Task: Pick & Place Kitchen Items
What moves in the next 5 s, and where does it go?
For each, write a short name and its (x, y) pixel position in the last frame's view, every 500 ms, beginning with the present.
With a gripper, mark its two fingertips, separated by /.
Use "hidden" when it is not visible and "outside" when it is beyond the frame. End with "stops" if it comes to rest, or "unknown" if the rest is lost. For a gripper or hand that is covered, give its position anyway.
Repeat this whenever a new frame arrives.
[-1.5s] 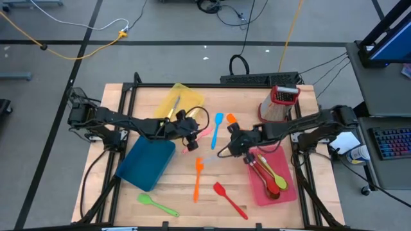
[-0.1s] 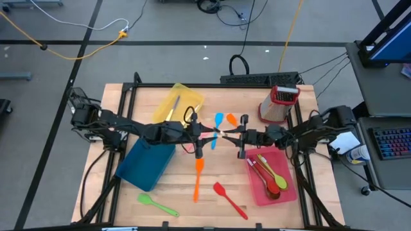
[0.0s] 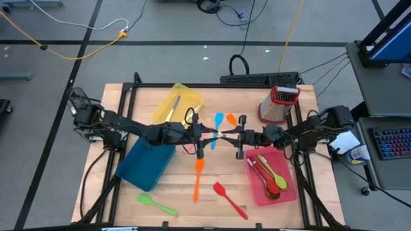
yellow-handled knife: (218, 135) (217, 134) (216, 133) (212, 132) (205, 127) (192, 117) (187, 115) (182, 113) stops
robot's left gripper: (218, 131)/(219, 137) (220, 130)/(221, 136) (221, 126)/(222, 133) (221, 129)/(221, 131) (215, 123)/(216, 124) (199, 104)/(200, 106) (184, 106)/(185, 107) (180, 110)/(182, 111) (182, 109)/(184, 110) (188, 105)/(190, 107) (196, 121)/(198, 124)
robot's right gripper: (220, 137)/(221, 133) (220, 136)/(220, 132) (219, 136)/(219, 133) (216, 136)/(216, 133) (218, 130)/(220, 123) (224, 135)/(226, 128) (224, 136)/(226, 130) stops

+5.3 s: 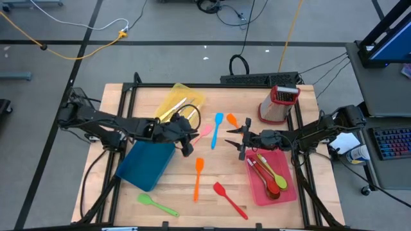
robot's left gripper: (198, 131)/(200, 134) (205, 148)/(206, 151) (206, 146)/(207, 149) (212, 143)/(213, 147) (218, 141)/(221, 146) (212, 137)/(216, 141) (213, 140)/(213, 140) (213, 139)/(214, 141) (217, 137)/(217, 139) (218, 135)/(219, 136) (220, 137)/(221, 138)
robot's right gripper: (225, 140)/(226, 132) (225, 140)/(226, 132) (225, 139)/(226, 132) (225, 139)/(226, 132) (224, 139)/(226, 132) (225, 139)/(226, 132) (225, 140)/(226, 133) (228, 135)/(230, 129) (227, 129)/(228, 123) (228, 129)/(228, 121) (229, 126)/(229, 119)

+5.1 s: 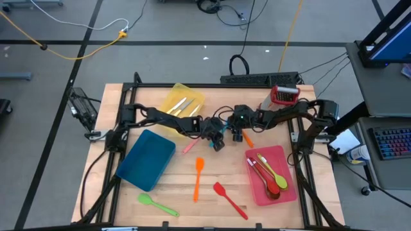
robot's left gripper: (221, 138)/(222, 139) (223, 139)/(223, 140) (222, 131)/(222, 132) (220, 126)/(223, 131) (218, 130)/(219, 131) (223, 132)/(223, 133) (226, 134)/(227, 134) (230, 135)/(230, 136) (230, 134)/(230, 135) stops
robot's right gripper: (228, 126)/(229, 121) (230, 123)/(230, 122) (230, 122)/(230, 122) (230, 122)/(230, 122) (228, 121)/(229, 119) (236, 128)/(236, 120) (237, 127)/(236, 119) (235, 127)/(234, 124) (235, 129)/(235, 127) stops

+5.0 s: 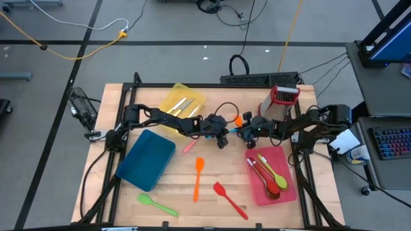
blue spatula: (224, 132) (223, 132) (223, 131) (217, 129) (193, 133) (164, 151) (152, 162) (152, 166) stops
robot's left gripper: (229, 132)/(229, 133) (226, 130)/(228, 134) (227, 131)/(227, 132) (222, 131)/(222, 131) (198, 128)/(198, 129) (163, 145)/(164, 146) (148, 159)/(149, 159) (152, 162)/(153, 163) (151, 160)/(156, 163) (159, 161)/(163, 164) (186, 150)/(189, 153)
robot's right gripper: (234, 130)/(234, 129) (234, 129)/(234, 129) (234, 130)/(234, 128) (230, 132)/(231, 127) (231, 134)/(231, 129) (231, 134)/(232, 130) (231, 134)/(231, 130) (231, 134)/(231, 130) (230, 138)/(230, 131) (227, 138)/(227, 127) (211, 136)/(211, 128)

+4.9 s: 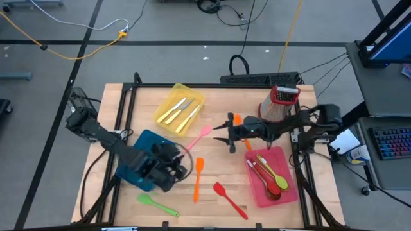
pink spatula: (198, 139) (198, 139) (199, 139) (199, 139) (197, 140) (198, 141) (198, 141) (197, 141) (197, 141) (197, 141) (205, 144)
robot's left gripper: (182, 152)/(185, 155) (188, 152)/(191, 154) (186, 148)/(189, 150) (187, 148)/(189, 149) (189, 149)/(189, 149) (193, 151)/(194, 151) (189, 146)/(192, 149) (184, 148)/(187, 151) (187, 149)/(190, 152) (189, 150)/(190, 151) (198, 152)/(200, 154)
robot's right gripper: (213, 137)/(213, 130) (211, 126)/(212, 119) (212, 123)/(213, 116) (212, 124)/(213, 117) (215, 134)/(214, 128) stops

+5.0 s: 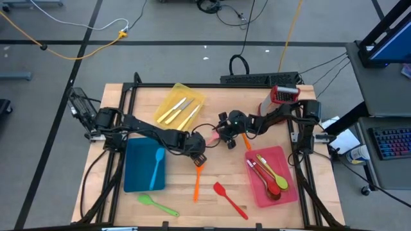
pink spatula: (205, 144) (205, 144) (205, 146) (205, 146) (204, 146) (204, 145) (203, 144) (202, 144) (202, 144) (193, 144) (168, 158)
robot's left gripper: (198, 152)/(200, 154) (198, 152)/(199, 154) (197, 155)/(199, 157) (197, 156)/(200, 157) (198, 154)/(200, 156) (198, 152)/(200, 154) (198, 143)/(202, 149) (200, 146)/(201, 147) (200, 150)/(200, 150) (195, 152)/(195, 152) (171, 166)/(171, 166)
robot's right gripper: (217, 135)/(215, 128) (214, 131)/(213, 128) (211, 132)/(210, 130) (210, 132)/(210, 132) (210, 132)/(210, 132) (210, 133)/(210, 133) (209, 136)/(209, 136) (209, 136)/(209, 135) (209, 137)/(209, 135) (211, 128)/(211, 124) (212, 129)/(211, 124)

